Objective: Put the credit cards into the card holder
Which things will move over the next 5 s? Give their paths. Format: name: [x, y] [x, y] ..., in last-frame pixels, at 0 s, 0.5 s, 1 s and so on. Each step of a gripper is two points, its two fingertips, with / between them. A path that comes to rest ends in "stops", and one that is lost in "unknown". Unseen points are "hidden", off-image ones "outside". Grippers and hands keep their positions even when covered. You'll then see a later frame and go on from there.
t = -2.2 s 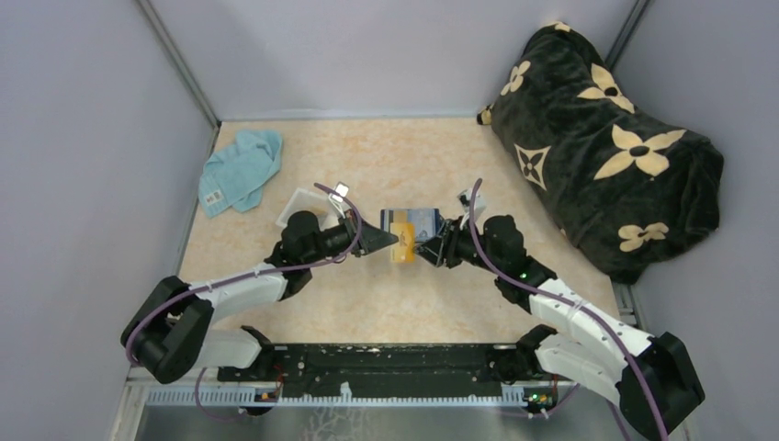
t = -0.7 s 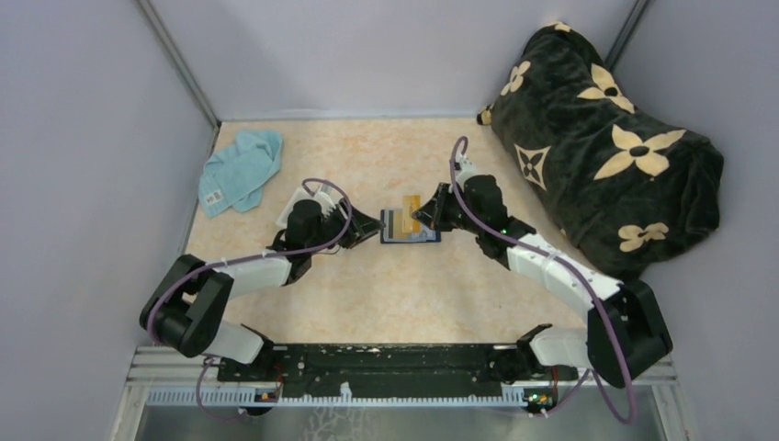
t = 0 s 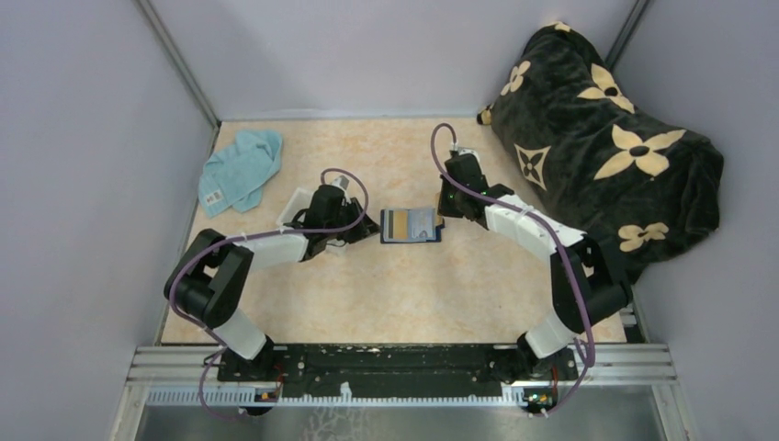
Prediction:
gold credit card: [439, 217] hidden [441, 219] [439, 219] [438, 218] [435, 217] [430, 217] [424, 215] [417, 213] stops
robot's right gripper: [442, 207]/[442, 207] [445, 214]/[445, 214] [442, 215]/[442, 215] [440, 213]/[440, 213] [439, 215]/[439, 215] [435, 215]/[435, 215] [429, 215]/[429, 215] [425, 212]/[425, 212] [417, 212]/[417, 212] stops

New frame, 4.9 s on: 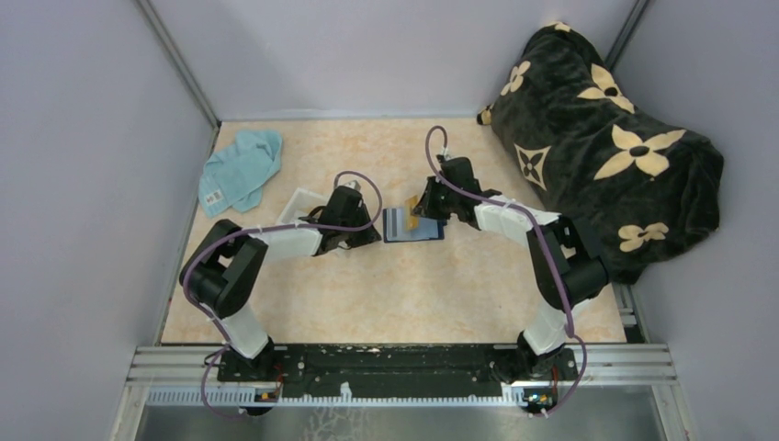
robot's left gripper: [377, 238]/[380, 237] [379, 228]/[382, 227] [378, 228]/[381, 228] [381, 227]/[384, 227] [382, 226]/[385, 226] stops

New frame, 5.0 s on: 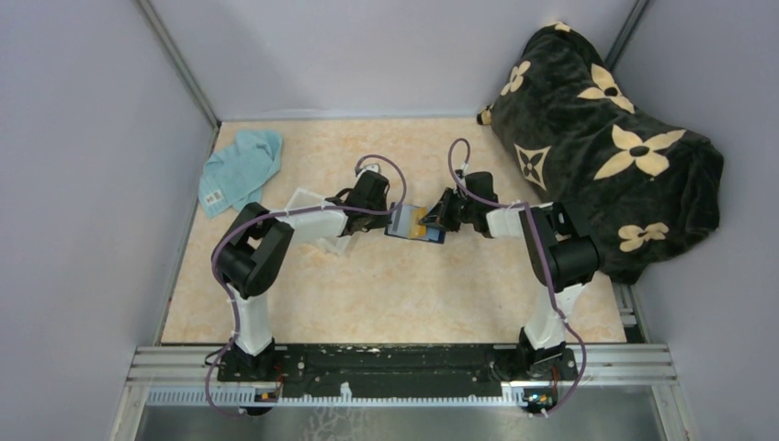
navy blue card holder: [416, 223] [416, 223] [416, 223] [417, 222] [417, 221] [419, 220] [421, 219] [426, 215] stops
robot's left gripper: [387, 223]/[387, 223] [387, 223]/[387, 223] [388, 223]/[388, 223] [388, 223]/[388, 223] [388, 224]/[388, 224] [391, 231]/[391, 231] [391, 232]/[391, 232] [392, 232]/[392, 232] [395, 233]/[395, 233] stops
robot's right gripper: [420, 222]/[420, 222] [420, 222]/[420, 222] [421, 220]/[421, 220] [416, 220]/[416, 220] [407, 217]/[415, 220] stops

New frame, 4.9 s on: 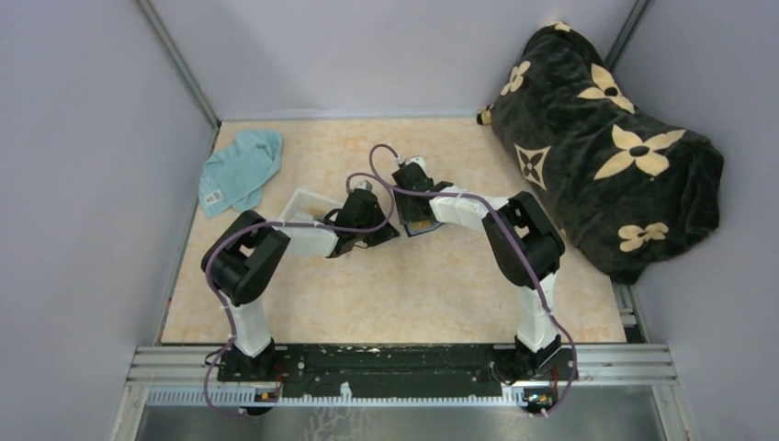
robot's right gripper: [408, 218]/[426, 213] [407, 218]/[427, 213] [414, 225]/[435, 220] [411, 219]/[434, 214] [447, 211]/[472, 209] [458, 213]/[482, 212] [462, 205]/[481, 205] [469, 205]/[469, 205] [467, 206]/[467, 206] [465, 209]/[466, 209] [465, 213]/[465, 213]

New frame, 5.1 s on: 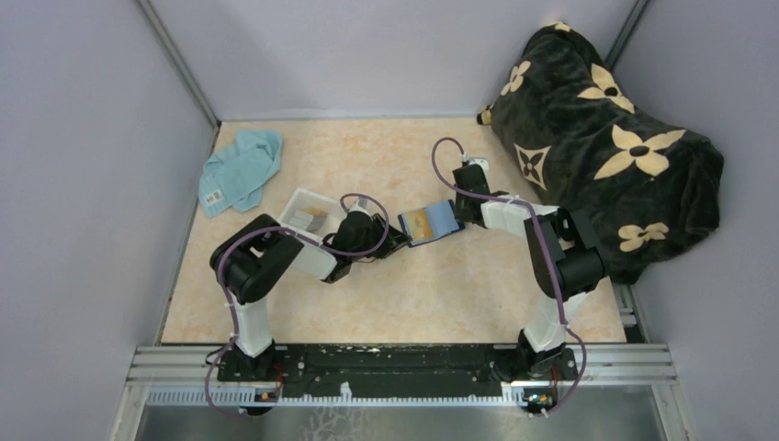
navy blue card holder: [431, 224] [430, 223] [427, 223] [427, 223] [427, 223] [429, 219] [424, 215] stops
robot's left gripper: [405, 241]/[409, 237] [401, 239]/[406, 235] [404, 237]/[410, 233] [396, 236]/[404, 233] [393, 232]/[398, 231] [400, 223]/[400, 223] [401, 221]/[401, 221] [402, 221]/[402, 221] [397, 225]/[397, 225] [388, 233]/[388, 233] [373, 241]/[373, 241]
robot's right gripper: [465, 213]/[465, 213] [465, 215]/[465, 215] [462, 215]/[463, 215] [462, 215]/[463, 215] [462, 216]/[462, 216] [464, 218]/[464, 218] [461, 212]/[461, 212] [425, 200]/[425, 200] [411, 214]/[416, 213] [403, 216]/[413, 215] [395, 221]/[406, 219]

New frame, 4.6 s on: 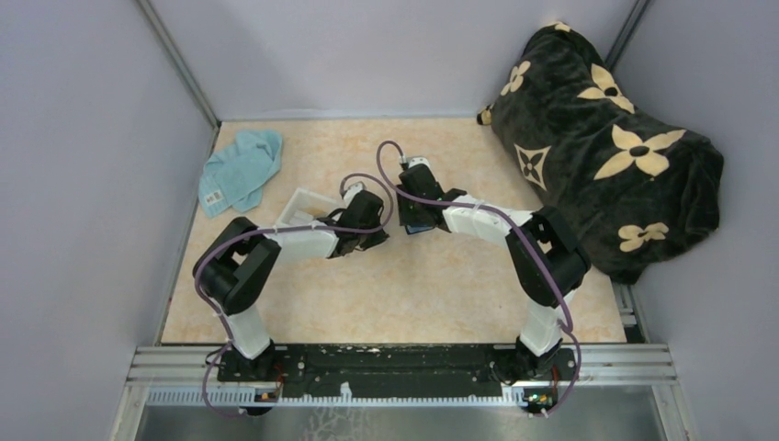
navy blue card holder: [419, 216] [419, 216] [419, 216] [417, 216] [416, 216] [416, 216] [416, 216] [414, 214] [435, 192] hidden [415, 232]
robot's left gripper: [385, 235]/[385, 235] [370, 234]/[370, 234] [376, 203]/[376, 203] [418, 191]/[418, 191] [410, 216]/[410, 216] [404, 222]/[404, 222] [404, 223]/[404, 223] [402, 221]/[402, 221] [385, 208]/[385, 208] [360, 237]/[360, 237] [341, 246]/[341, 246]
robot's right gripper: [402, 217]/[412, 215] [393, 222]/[403, 220] [393, 209]/[406, 206] [434, 201]/[455, 204] [428, 210]/[447, 214] [421, 208]/[438, 213] [413, 209]/[427, 214] [414, 215]/[415, 215] [440, 192]/[442, 192] [448, 213]/[451, 213] [427, 238]/[428, 237]

